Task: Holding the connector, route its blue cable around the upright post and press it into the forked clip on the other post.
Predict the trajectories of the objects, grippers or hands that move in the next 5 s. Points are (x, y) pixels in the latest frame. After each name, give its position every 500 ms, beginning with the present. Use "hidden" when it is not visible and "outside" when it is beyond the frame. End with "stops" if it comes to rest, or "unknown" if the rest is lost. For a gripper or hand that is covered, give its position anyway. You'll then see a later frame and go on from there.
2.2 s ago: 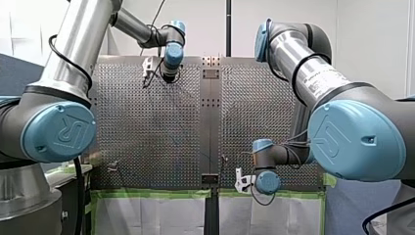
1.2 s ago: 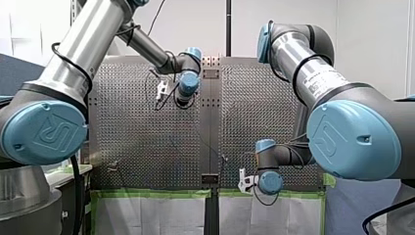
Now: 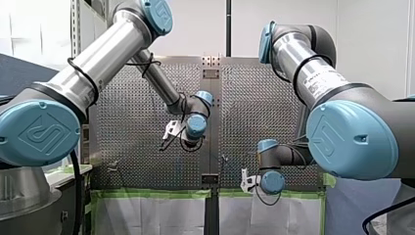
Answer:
blue cable with connector: (195, 142) (195, 143) (195, 145) (195, 147) (195, 148) stops
robot's left gripper: (191, 142) (193, 149) (199, 163) (205, 171) (208, 171) (206, 170) (210, 168) (211, 168) (208, 169) (203, 171) (202, 170)
robot's right gripper: (265, 185) (264, 185) (264, 185) (260, 184) (257, 181) (254, 180) (254, 180) (254, 180) (252, 180) stops

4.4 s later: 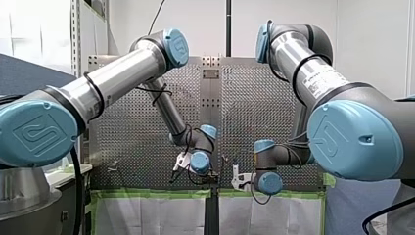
robot's left gripper: (205, 171) (202, 170) (202, 170) (205, 169) (205, 168) (207, 163) (206, 160) (208, 158) (205, 158) stops
robot's right gripper: (250, 180) (249, 180) (249, 180) (249, 177) (250, 174) (254, 168) (254, 166) (253, 163) (259, 161) (261, 161) (267, 163)

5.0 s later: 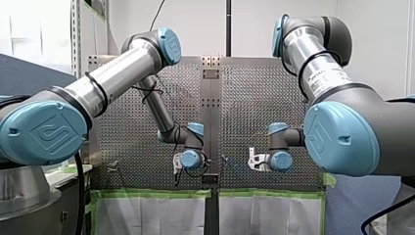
robot's left gripper: (204, 161) (201, 159) (199, 156) (197, 154) (198, 154) (205, 157) (210, 163) (211, 162) (215, 160) (219, 161) (220, 160)
robot's right gripper: (267, 163) (268, 161) (271, 158) (274, 153) (282, 152) (280, 153) stops

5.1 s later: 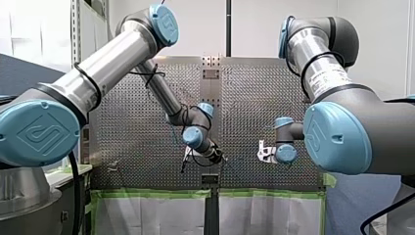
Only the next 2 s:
robot's left gripper: (220, 159) (226, 148) (226, 144) (208, 134) (194, 126)

